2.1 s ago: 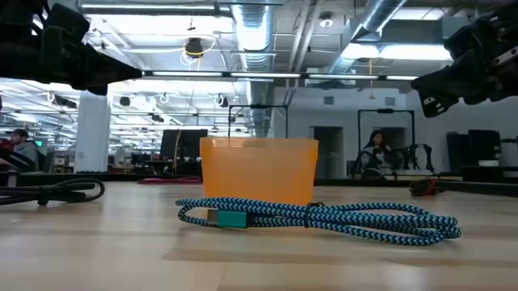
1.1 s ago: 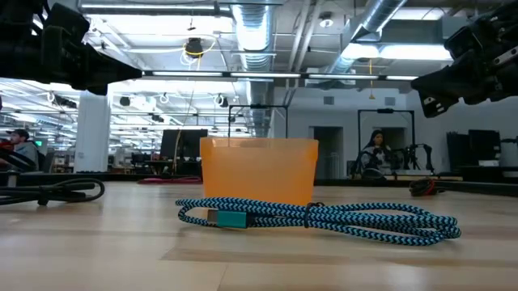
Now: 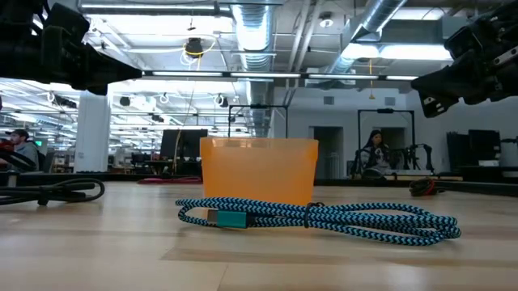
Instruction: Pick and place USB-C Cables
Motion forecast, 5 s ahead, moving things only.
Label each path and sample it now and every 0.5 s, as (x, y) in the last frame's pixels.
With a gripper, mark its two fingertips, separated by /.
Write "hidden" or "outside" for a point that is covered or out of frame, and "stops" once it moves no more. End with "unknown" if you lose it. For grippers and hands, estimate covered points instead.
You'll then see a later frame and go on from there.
robot's left gripper: (141, 76)/(141, 76) (142, 61)/(142, 61) (141, 63)/(141, 63) (142, 58)/(142, 58) (148, 71)/(148, 68) (149, 68)/(154, 67) (162, 82)/(165, 81) (158, 110)/(163, 112) (166, 151)/(170, 153) (169, 173)/(173, 175) (167, 175)/(171, 177)
robot's right gripper: (416, 85)/(413, 87) (416, 85)/(413, 87) (415, 76)/(412, 78) (398, 62)/(397, 64) (386, 67)/(385, 69) (363, 70)/(364, 78) (325, 77)/(330, 89) (291, 92)/(299, 100) (292, 107)/(300, 113) (295, 116)/(303, 121) (296, 116)/(303, 121)

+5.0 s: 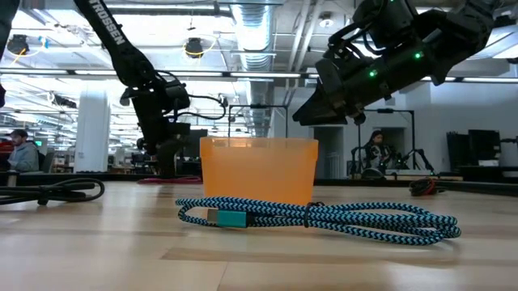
red coiled cable: (172, 180) (172, 180) (172, 180) (230, 95) (263, 66) (266, 170) (267, 192) stops
robot's left gripper: (167, 175)/(171, 177) (165, 181)/(168, 183) (172, 182)/(172, 182) (227, 98)/(227, 98) (258, 78)/(257, 78) (258, 113)/(255, 114) (227, 102)/(221, 103) (100, 127)/(87, 120) (84, 193)/(69, 198) (106, 147)/(100, 146) (91, 185)/(81, 187)
robot's right gripper: (296, 116)/(303, 121) (296, 117)/(303, 122) (297, 118)/(303, 122) (314, 115)/(322, 118) (319, 100)/(326, 103) (321, 104)/(327, 106) (322, 106)/(328, 109) (321, 102)/(327, 105) (318, 98)/(325, 101) stops

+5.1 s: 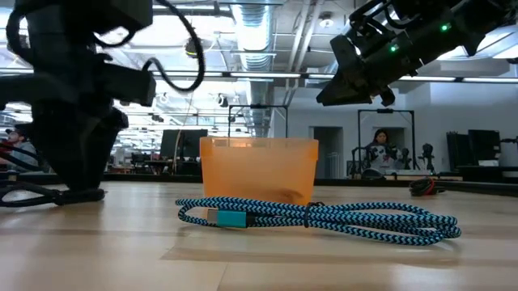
black coiled cable: (48, 195) (49, 182) (100, 149) (177, 120) (223, 114) (238, 137) (251, 184) stops
robot's left gripper: (91, 191)/(79, 194) (92, 193)/(92, 193) (161, 138)/(161, 138) (228, 112)/(228, 112) (258, 100)/(258, 100) (272, 85)/(263, 91) (276, 86)/(271, 91) (237, 83)/(232, 81) (240, 60)/(226, 51) (308, 96)/(300, 89) (299, 147)/(291, 144)
robot's right gripper: (319, 98)/(325, 102) (319, 98)/(325, 102) (320, 100)/(326, 103) (322, 104)/(328, 107) (324, 108)/(330, 110) (324, 108)/(330, 110) (325, 110)/(331, 112) (335, 120)/(341, 122) (325, 104)/(330, 111) (359, 115)/(361, 121) (381, 117)/(381, 123)

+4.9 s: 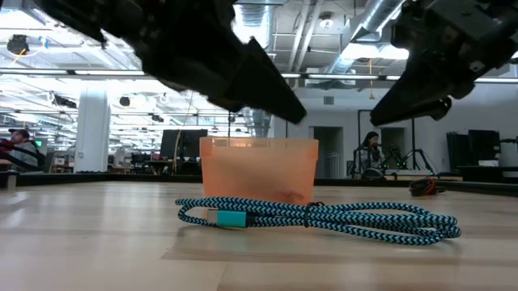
blue braided cable: (318, 220) (324, 184) (330, 149) (251, 2) (252, 74) (252, 146) (253, 175) stops
robot's left gripper: (303, 120)/(295, 112) (291, 223)/(282, 233) (293, 154)/(293, 154) outside (266, 98)/(268, 98) (260, 130)/(262, 129) (250, 134)/(268, 129) (295, 96)/(312, 84) (382, 29)/(395, 3) outside outside
robot's right gripper: (376, 115)/(376, 122) (387, 122)/(387, 128) (383, 125)/(383, 131) (391, 127)/(390, 132) (393, 130)/(392, 135) (395, 132)/(394, 137) (394, 132)/(394, 137) (401, 130)/(400, 136) (421, 143)/(422, 147) (445, 140)/(449, 143) (450, 151)/(455, 151)

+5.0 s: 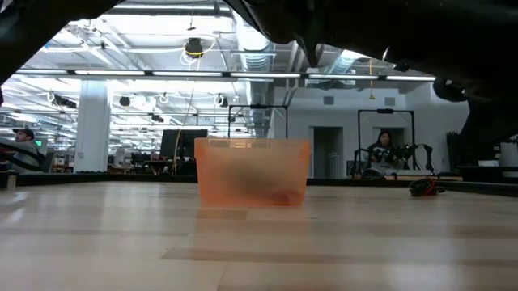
black cable with red strap: hidden hidden hidden hidden hidden hidden hidden (321, 66) (261, 101) (270, 147) (272, 166)
robot's left gripper: outside outside outside outside outside outside (516, 34)/(516, 34) (298, 16)/(298, 16) (251, 52)/(251, 52) (259, 102)/(259, 102) (256, 137)/(253, 138)
robot's right gripper: (450, 151)/(455, 151) (446, 125)/(450, 125) (444, 101)/(447, 104) (444, 100)/(446, 103) (443, 100)/(446, 103) (444, 101)/(447, 103) (447, 108)/(450, 110) (452, 127)/(455, 127) (451, 140)/(455, 139) (451, 140)/(455, 139) (430, 144)/(440, 141)

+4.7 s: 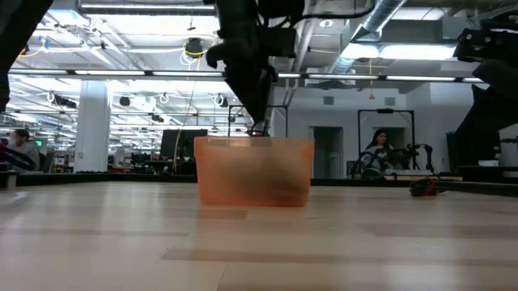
black cable with red strap: (271, 162) (273, 169) stops
black cable with red strap: (426, 188) (426, 188) (427, 188) (428, 188) (416, 186) (396, 171) (346, 98) (324, 66) (320, 57) (301, 67) (272, 92)
robot's left gripper: (259, 121)/(258, 121) (258, 124)/(256, 125) (263, 69)/(263, 67) (217, 49)/(217, 46) (216, 45)/(216, 41) (233, 68)/(235, 66) (263, 81)/(269, 75) (275, 55)/(278, 36) (277, 46)/(278, 41) (272, 57)/(272, 57) (246, 70)/(246, 70)
robot's right gripper: (449, 140)/(454, 139) (430, 160)/(444, 153) (401, 173)/(419, 169) (423, 180)/(446, 175) (419, 195)/(441, 194) (410, 180)/(413, 179) (364, 113)/(366, 113) (354, 86)/(354, 87) (348, 76)/(348, 76) (345, 74)/(347, 75) (352, 88)/(361, 87)

